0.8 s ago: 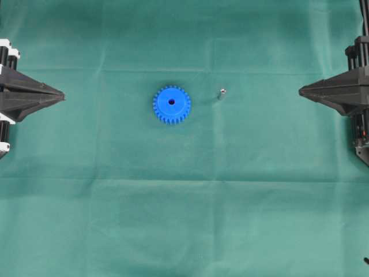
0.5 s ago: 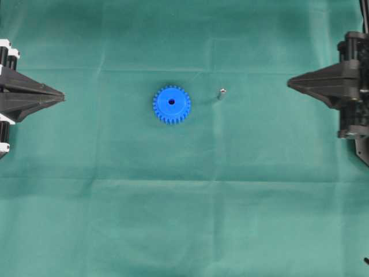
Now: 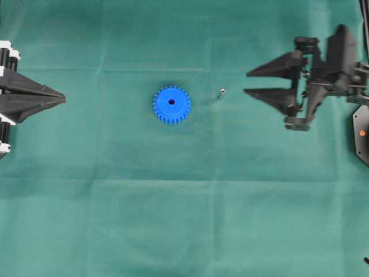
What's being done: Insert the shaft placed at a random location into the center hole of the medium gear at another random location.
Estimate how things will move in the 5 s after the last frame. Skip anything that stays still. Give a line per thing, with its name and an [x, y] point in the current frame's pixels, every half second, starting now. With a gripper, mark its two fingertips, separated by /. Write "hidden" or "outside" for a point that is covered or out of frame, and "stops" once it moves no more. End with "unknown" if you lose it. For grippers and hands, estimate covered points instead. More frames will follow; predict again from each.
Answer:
small metal shaft: [222, 93] [222, 93] [222, 93] [222, 92] [223, 88] [222, 82] [201, 90] [180, 97] [171, 100] [171, 98] [171, 97]
robot's right gripper: [242, 92]/[245, 70] [217, 100]/[224, 71] [215, 100]/[221, 75] [218, 90]/[219, 85] [218, 86]/[219, 81] [218, 79]/[219, 74] [201, 86]/[202, 81] [164, 96]/[165, 91] [164, 99]/[165, 94] [163, 99]/[164, 94] [162, 91]/[163, 85]

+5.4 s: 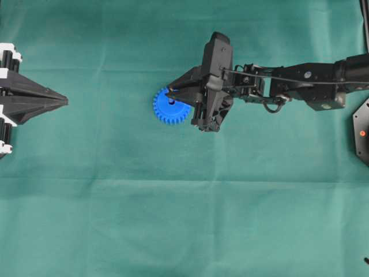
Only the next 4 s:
robot's right gripper: [163, 92]/[164, 87] [164, 97]/[165, 92] [165, 100]/[166, 95] [165, 101]/[166, 96] [165, 101]/[166, 96] [163, 114]/[168, 88] [163, 106]/[168, 78] [175, 103]/[180, 72] [186, 104]/[191, 73]

